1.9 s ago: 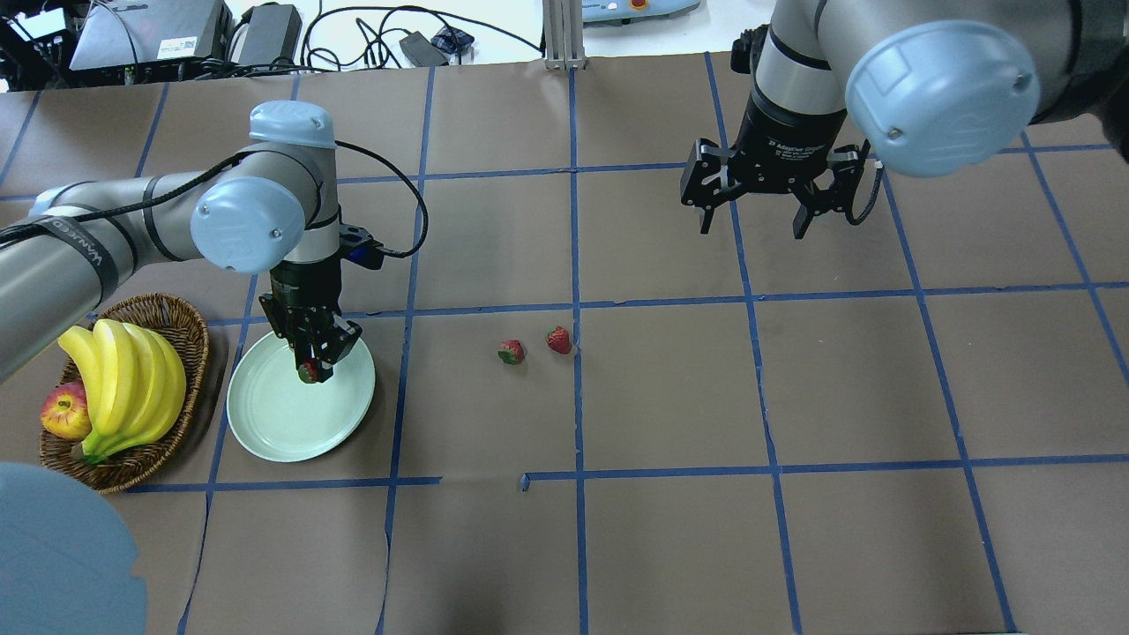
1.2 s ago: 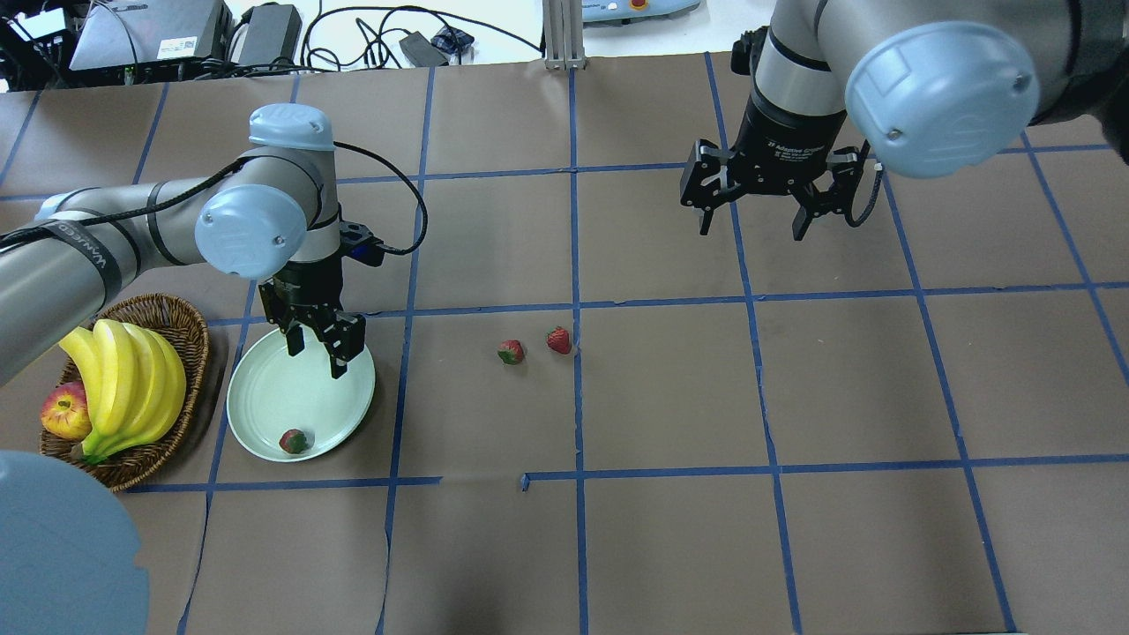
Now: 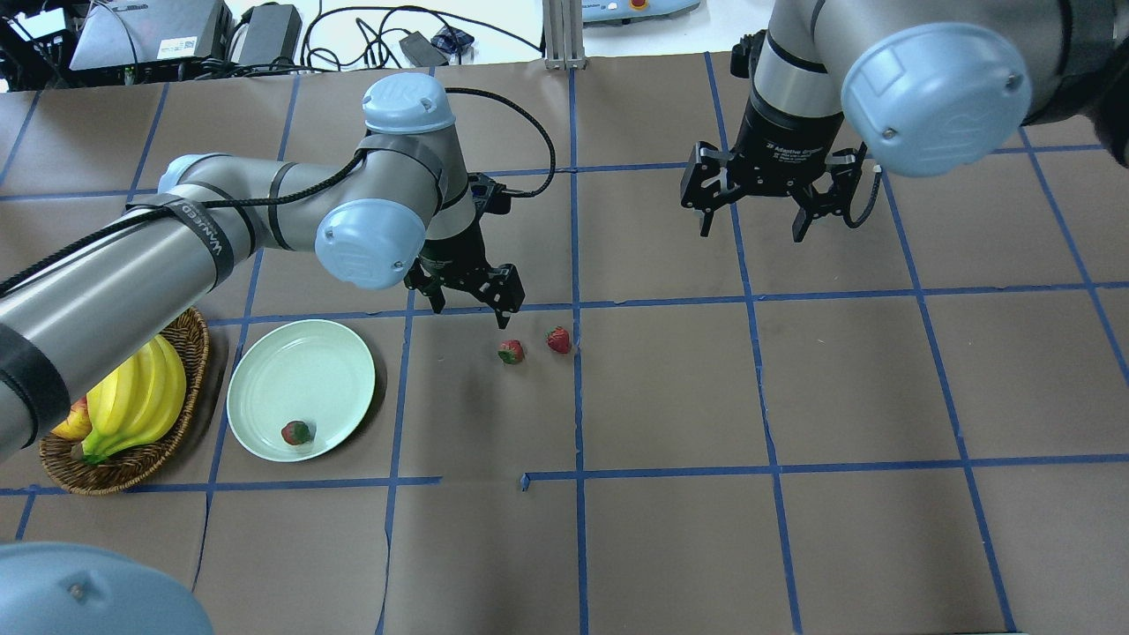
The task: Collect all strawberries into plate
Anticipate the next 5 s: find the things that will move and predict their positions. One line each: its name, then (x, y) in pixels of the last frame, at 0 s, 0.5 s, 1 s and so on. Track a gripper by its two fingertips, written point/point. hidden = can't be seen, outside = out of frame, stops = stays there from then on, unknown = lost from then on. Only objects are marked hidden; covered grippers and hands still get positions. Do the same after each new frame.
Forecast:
strawberry with green cap: (512, 351) (512, 351) (512, 351) (512, 351) (512, 351) hidden hidden hidden (261, 430) (268, 421) (272, 416)
robot's left gripper: (441, 309)/(501, 322) (457, 318)/(513, 333) (477, 340)/(528, 351) (484, 354)/(527, 364) (498, 354)/(515, 358) (480, 326)/(498, 330) (379, 330)/(397, 335) (288, 362)/(304, 370) (270, 359)/(305, 374) (291, 337)/(347, 352) (391, 302)/(452, 302)
robot's right gripper: (708, 230)/(792, 235) (707, 233)/(791, 238) (707, 242)/(790, 247) (708, 243)/(790, 248) (709, 244)/(791, 248) (710, 244)/(792, 248) (713, 250)/(795, 254) stops

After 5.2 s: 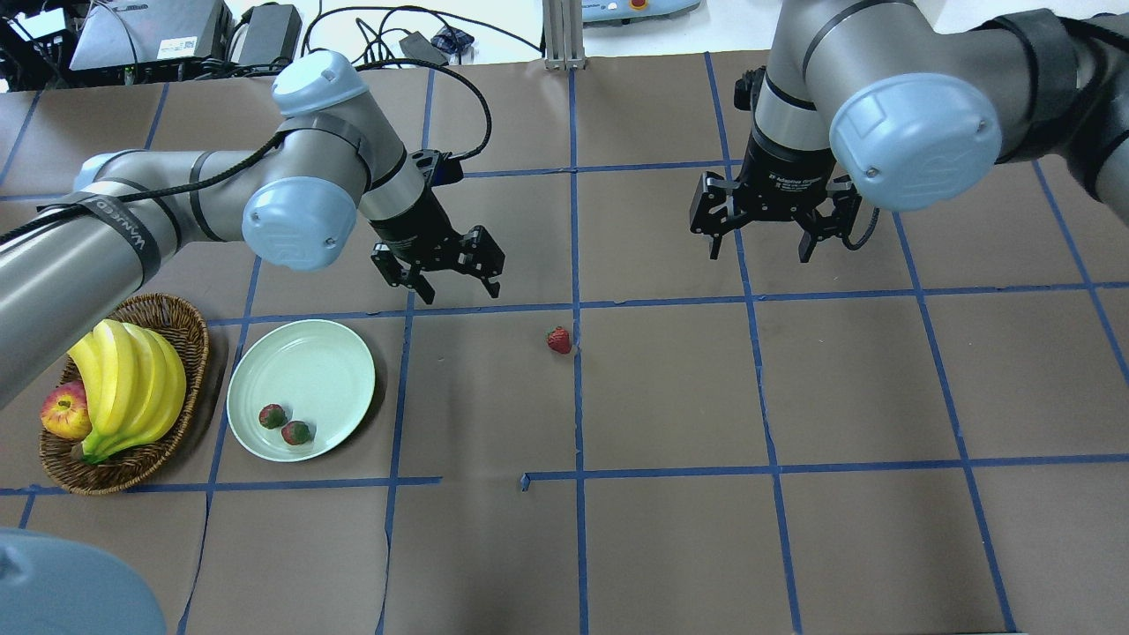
red strawberry: (559, 340) (559, 340) (559, 340) (559, 340) (553, 336) (512, 311) (402, 326) (328, 362) (341, 364) (346, 372) (344, 379)
robot's left gripper: (429, 299)/(489, 293) (493, 319)/(552, 307) (522, 339)/(577, 322) (538, 346)/(577, 334) (547, 341)/(567, 336) (490, 311)/(512, 309) (369, 331)/(390, 335) (311, 361)/(330, 368) (291, 341)/(341, 359) (300, 287)/(363, 307) (302, 251)/(378, 260)
robot's right gripper: (717, 253)/(798, 256) (726, 252)/(809, 255) (730, 253)/(813, 256) (729, 256)/(812, 259) (729, 256)/(811, 260) (730, 255)/(812, 258) (730, 255)/(811, 258) (730, 254)/(812, 258) (733, 253)/(815, 256) (739, 257)/(822, 258) (763, 234)/(851, 231)

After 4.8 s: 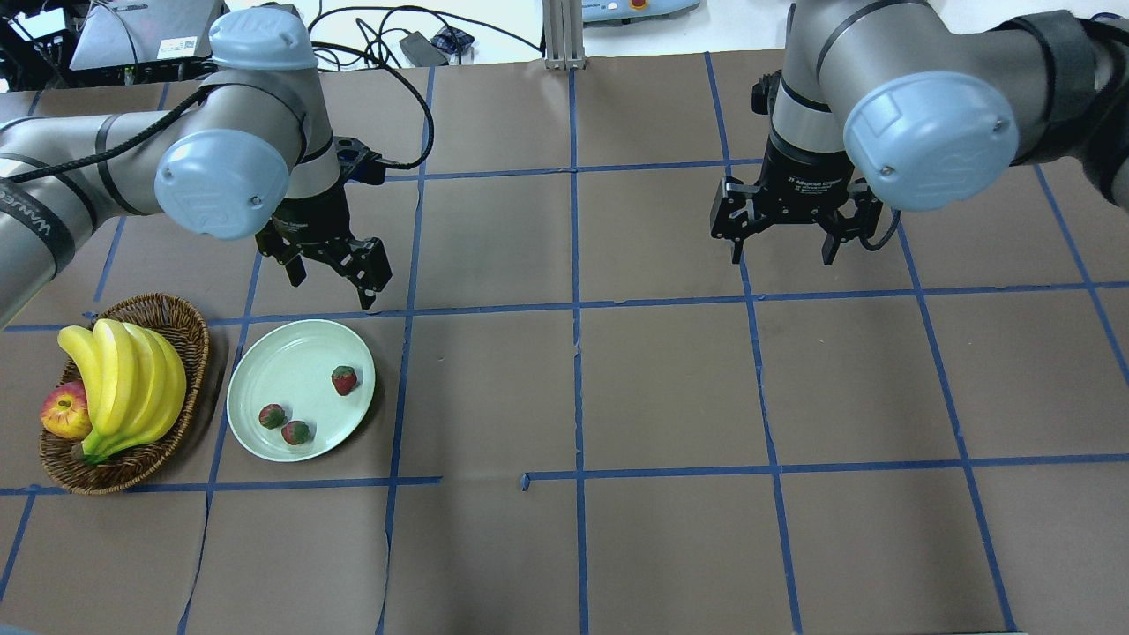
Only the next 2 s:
robot's left gripper: (307, 264)/(378, 280) (281, 230)/(364, 232) (282, 235)/(367, 236) (322, 245)/(404, 243) (315, 237)/(398, 234)
robot's right gripper: (751, 247)/(837, 247) (768, 220)/(859, 217) (757, 213)/(850, 209) (725, 210)/(817, 211) (727, 211)/(820, 212)

